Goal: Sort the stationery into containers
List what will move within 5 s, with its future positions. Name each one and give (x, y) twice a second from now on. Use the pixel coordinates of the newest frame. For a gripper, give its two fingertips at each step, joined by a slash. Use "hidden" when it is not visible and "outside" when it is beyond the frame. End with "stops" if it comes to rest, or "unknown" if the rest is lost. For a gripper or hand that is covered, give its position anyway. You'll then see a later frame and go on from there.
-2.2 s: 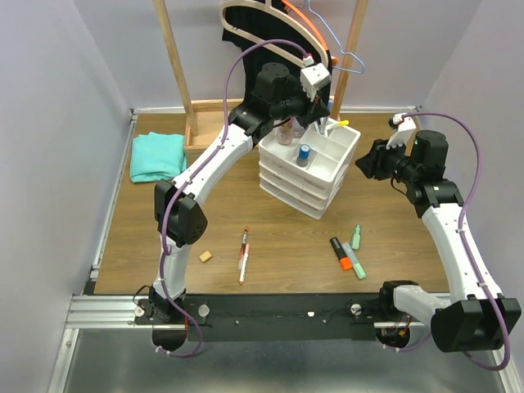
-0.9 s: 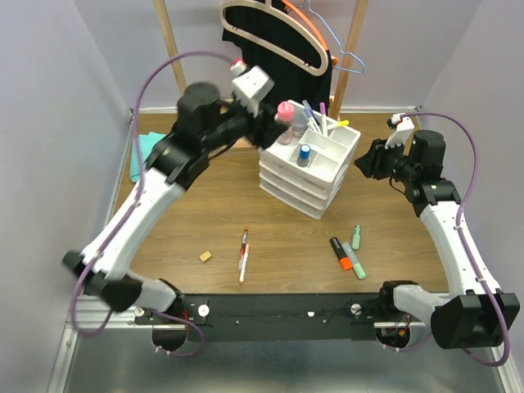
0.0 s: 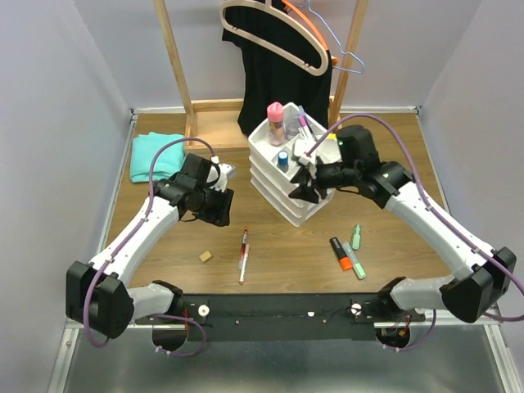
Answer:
white marker with peach cap: (244, 264) (244, 264) (244, 264) (244, 264) (244, 264) (244, 264) (244, 264) (242, 264) (247, 251) (285, 186) (323, 138)
red pen with clear cap: (243, 248) (243, 248) (243, 248) (243, 248) (240, 246) (232, 242) stops
robot's left gripper: (216, 217)/(228, 222) (220, 223)/(232, 226) (232, 242)/(239, 243) (236, 248)/(242, 249) (236, 246)/(242, 247) (239, 237)/(247, 240) (247, 244)/(255, 247) (245, 251)/(252, 253) (246, 258)/(246, 258) (275, 203)/(276, 203) (332, 133)/(332, 133)
robot's right gripper: (289, 195)/(290, 183) (287, 202)/(288, 190) (296, 201)/(297, 188) (300, 203)/(302, 190) (301, 204)/(304, 191) (302, 204)/(304, 191) (302, 204)/(305, 191) (303, 203)/(305, 190) (305, 136)/(320, 119) (369, 98)/(391, 94) (371, 120)/(392, 116)

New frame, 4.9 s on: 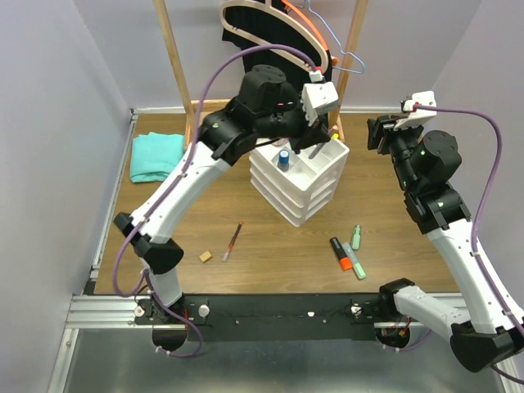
white marker with peach cap: (323, 143) (324, 119) (320, 117) (315, 122) (314, 121) (314, 121) hidden (314, 121) stops
red pen with clear cap: (232, 242) (232, 242) (232, 242) (232, 242) (232, 242) (232, 242) (232, 242) hidden (232, 242) (232, 234) (236, 195)
robot's left gripper: (328, 135)/(328, 135) (333, 106)/(333, 106) (322, 110)/(322, 110) (316, 112)/(318, 114) (299, 93)/(313, 105) (226, 170)/(242, 185) (169, 170)/(190, 173) (126, 146)/(148, 139) (126, 145)/(148, 139) (128, 144)/(150, 138) (128, 137)/(149, 131)
robot's right gripper: (371, 118)/(392, 115) (376, 119)/(396, 116) (377, 119)/(397, 117) (370, 124)/(389, 121) (368, 125)/(387, 123) (337, 154)/(352, 142) (265, 190)/(262, 169) (234, 258)/(223, 247) (234, 255)/(226, 249) (230, 249)/(227, 247) (230, 242)/(230, 242)

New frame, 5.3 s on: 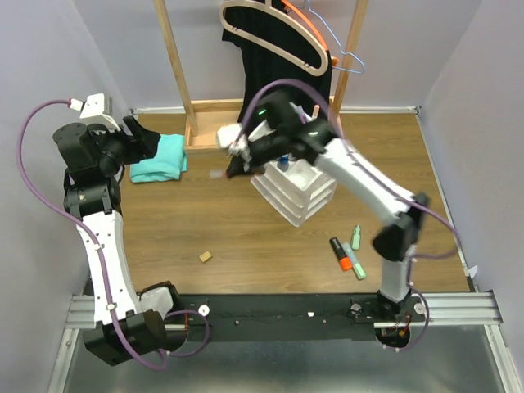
red pen with clear cap: (238, 172) (280, 142) (314, 117) (315, 116) (309, 124) (308, 126) stops
robot's left gripper: (137, 136)/(158, 133) (195, 145)/(211, 155) (199, 143)/(215, 152) (195, 144)/(212, 154) (194, 145)/(210, 153) (194, 143)/(210, 152) (195, 143)/(211, 152) (191, 143)/(208, 150) (199, 185)/(215, 192) (191, 236)/(200, 250) (199, 240)/(207, 251)
robot's right gripper: (225, 178)/(225, 178) (283, 121)/(283, 121) (315, 108)/(315, 108) (316, 104)/(316, 104) (309, 119)/(309, 119) (309, 125)/(310, 124) (310, 129)/(320, 122) (327, 173)/(337, 163) (336, 227)/(340, 213) (328, 220)/(331, 206) (325, 211)/(328, 196)

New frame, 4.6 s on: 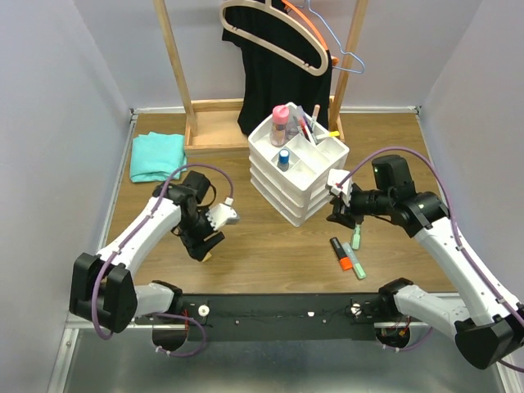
small tan eraser: (206, 256) (206, 256) (206, 256) (212, 240) hidden hidden hidden hidden hidden hidden (302, 174)
robot's left gripper: (194, 244)/(201, 259) (201, 240)/(209, 251) (206, 250)/(211, 257) (204, 257)/(206, 259) (246, 177)/(248, 181) (292, 164)/(293, 168) (302, 173)/(303, 176) (303, 174)/(305, 177) (304, 173)/(305, 177) (303, 168)/(307, 177) (296, 151)/(306, 172)
robot's right gripper: (327, 218)/(330, 203) (325, 210)/(329, 195) (327, 207)/(331, 193) (327, 205)/(332, 191) (333, 180)/(344, 168) (336, 176)/(349, 164) (338, 177)/(351, 166) (338, 179)/(352, 168) (344, 178)/(359, 167) (349, 181)/(366, 172) (359, 190)/(380, 190)

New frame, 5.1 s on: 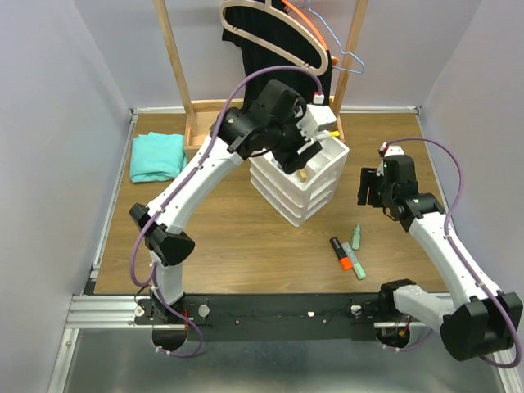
small green glue tube: (356, 237) (356, 237) (356, 237) (357, 208) (358, 179) (336, 154) (298, 163) (294, 170) (293, 171) stops
robot's left gripper: (291, 144)/(303, 166) (220, 100)/(242, 119) (201, 111)/(225, 126) (195, 108)/(220, 123) (198, 126)/(221, 140) (185, 127)/(209, 138) (179, 129)/(204, 138) stops
robot's right gripper: (360, 194)/(381, 195) (352, 207)/(369, 210) (354, 229)/(366, 232) (359, 235)/(359, 235) (364, 176)/(364, 176) (331, 148)/(331, 148) (297, 159)/(297, 159) (293, 166)/(293, 166) (293, 170)/(301, 162) (304, 169)/(313, 160) (320, 233)/(324, 221)

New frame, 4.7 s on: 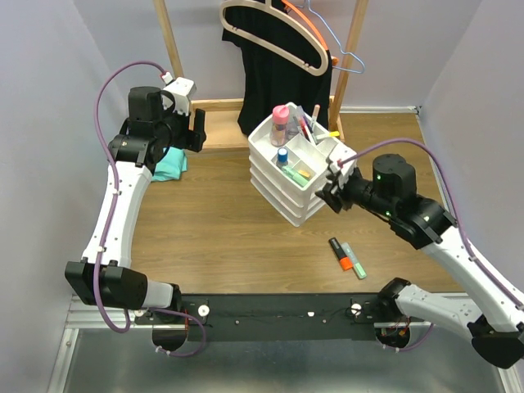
black highlighter with orange cap: (341, 253) (341, 253) (341, 253) (341, 253) (341, 253) (338, 253) (339, 247) (344, 235) (348, 181) (351, 119) (345, 131)
robot's left gripper: (180, 128)/(204, 136) (183, 129)/(206, 137) (303, 190)/(296, 212) (333, 240)/(323, 249) (342, 258)/(334, 265) (345, 259)/(337, 265) (340, 260)/(334, 265) (335, 256)/(330, 260) (380, 176)/(378, 186) (355, 108)/(358, 114) (349, 122)/(351, 127)
robot's right gripper: (316, 192)/(325, 177) (321, 240)/(325, 229) (350, 193)/(364, 183) (402, 131)/(422, 131) (407, 133)/(427, 134) (406, 138)/(425, 140) (400, 138)/(419, 141) (408, 130)/(426, 133) (406, 139)/(425, 141) (406, 137)/(424, 139) (410, 138)/(428, 141)

